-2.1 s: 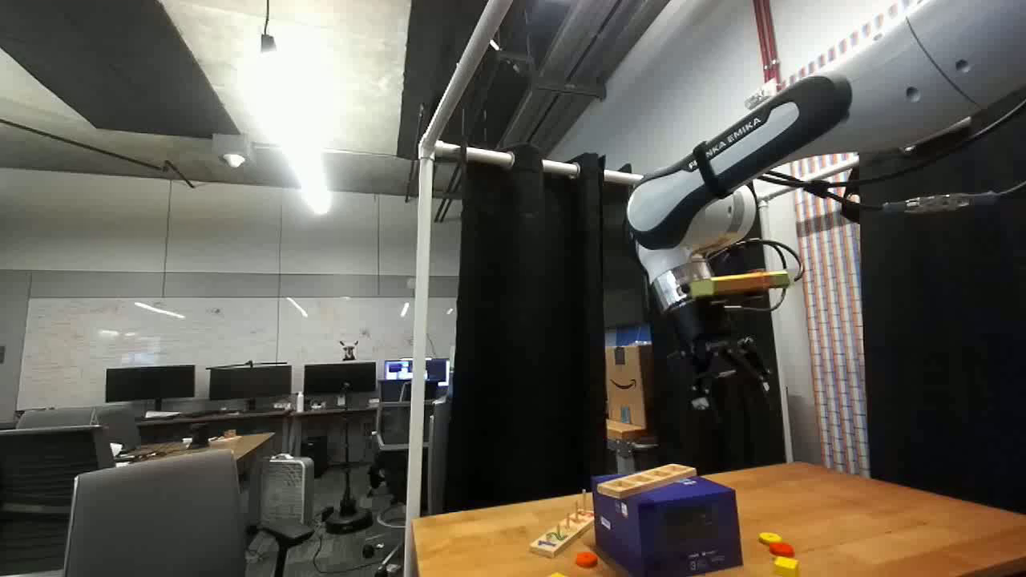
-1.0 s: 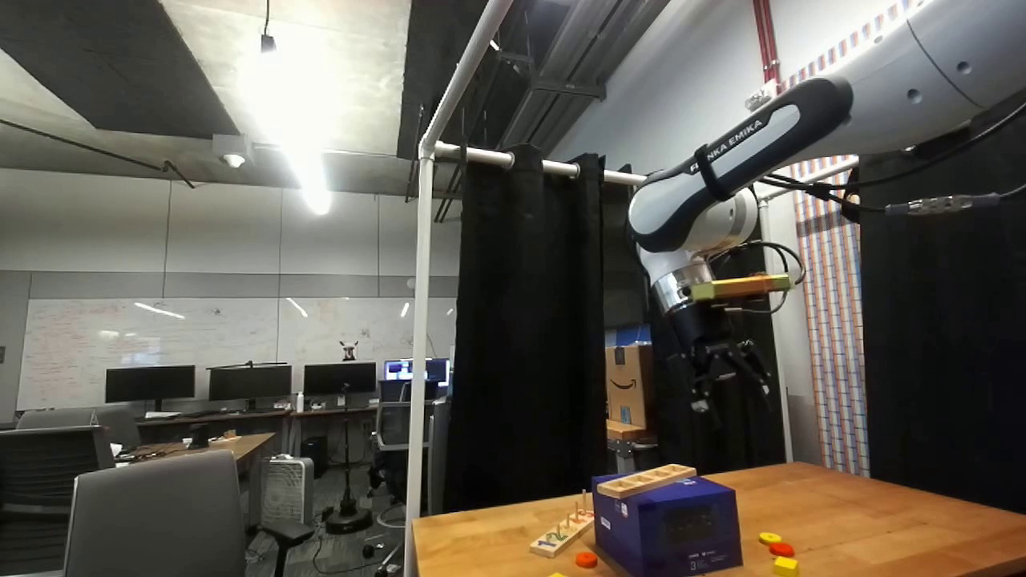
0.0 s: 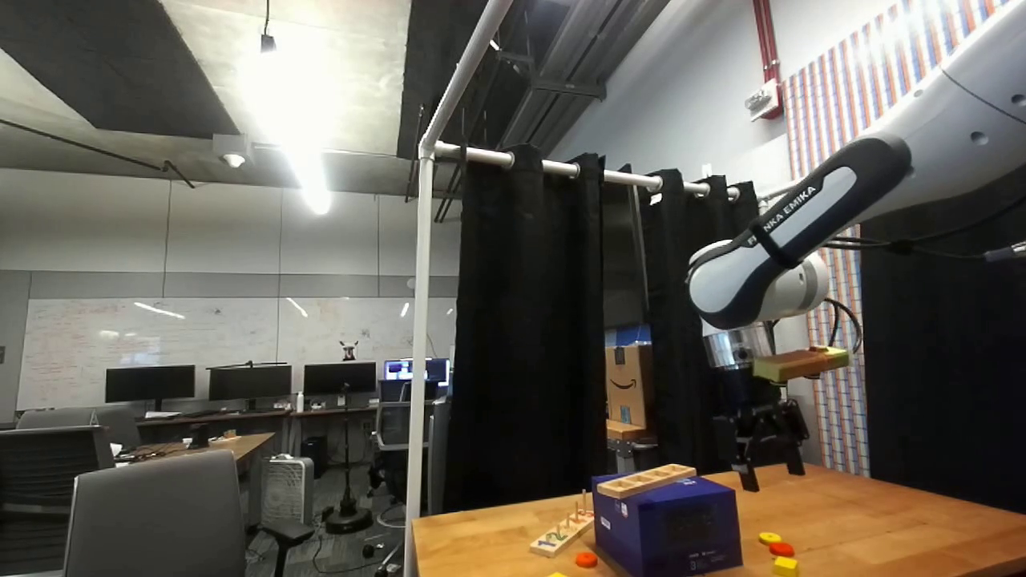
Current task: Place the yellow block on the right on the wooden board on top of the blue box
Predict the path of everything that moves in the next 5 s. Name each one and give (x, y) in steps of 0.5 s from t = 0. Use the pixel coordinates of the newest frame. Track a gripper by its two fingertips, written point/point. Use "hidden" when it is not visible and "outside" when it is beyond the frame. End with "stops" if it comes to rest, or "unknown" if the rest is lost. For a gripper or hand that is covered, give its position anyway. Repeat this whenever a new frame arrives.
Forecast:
yellow block: (786, 566) (786, 566) (786, 566) (786, 566) (786, 566) (786, 566) (786, 566) (786, 566) (787, 566) (787, 565) (778, 540)
gripper: (796, 473)/(755, 489) (801, 498)/(770, 516) (799, 509)/(785, 530) (796, 518)/(786, 539) (786, 529)/(772, 545) (787, 538)/(773, 553) (791, 550)/(778, 565) (798, 559)/(784, 575) (798, 564)/(790, 575) (797, 564)/(792, 572) (785, 546)/(779, 552)

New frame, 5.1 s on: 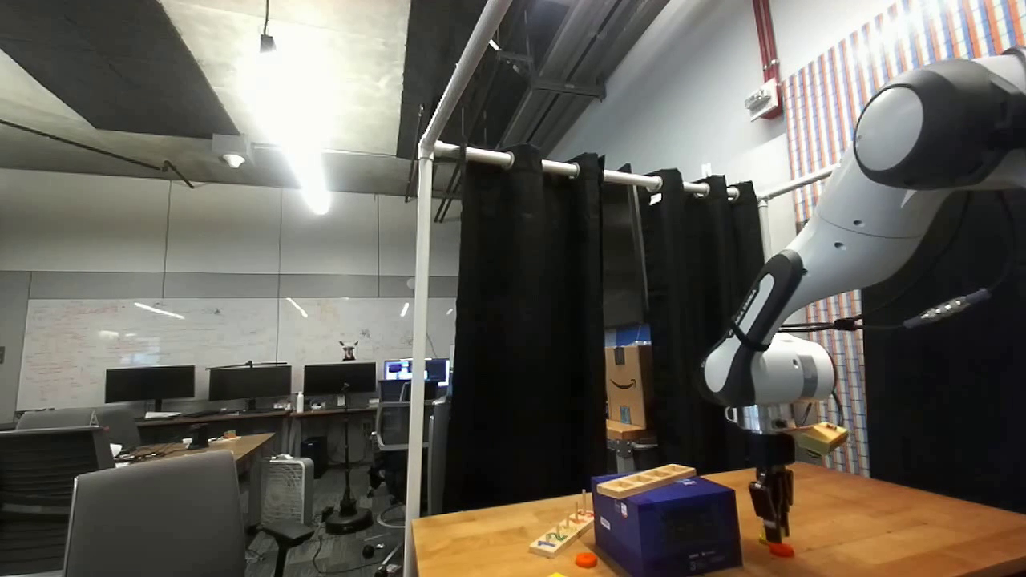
yellow block: (774, 532) (756, 496) (738, 460) (721, 433) (706, 427) (693, 429) (684, 438) (679, 446) (675, 452) (675, 457) (675, 462)
gripper: (782, 534)/(776, 541) (775, 495)/(767, 502) (749, 457)/(741, 463) (730, 433)/(721, 439) (716, 429)/(707, 435) (702, 430)/(694, 436) (693, 439)/(684, 445) (687, 448)/(678, 454) (685, 453)/(676, 459) stops

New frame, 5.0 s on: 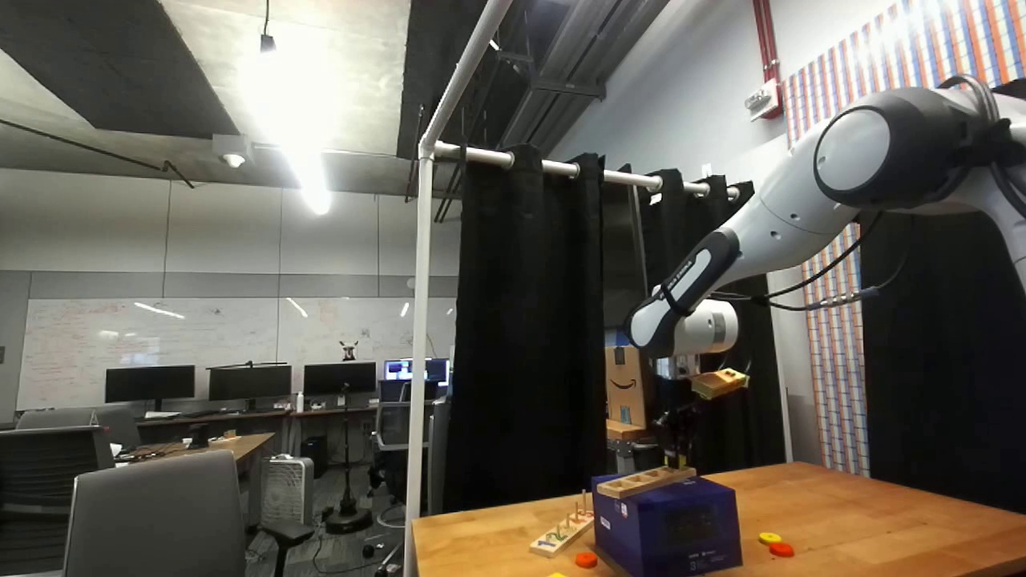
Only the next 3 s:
gripper: (684, 461)/(676, 467) (689, 454)/(670, 465) (689, 448)/(667, 460) (703, 427)/(677, 436) (743, 438)/(711, 446) (779, 450)/(745, 459) (813, 444)/(774, 453)

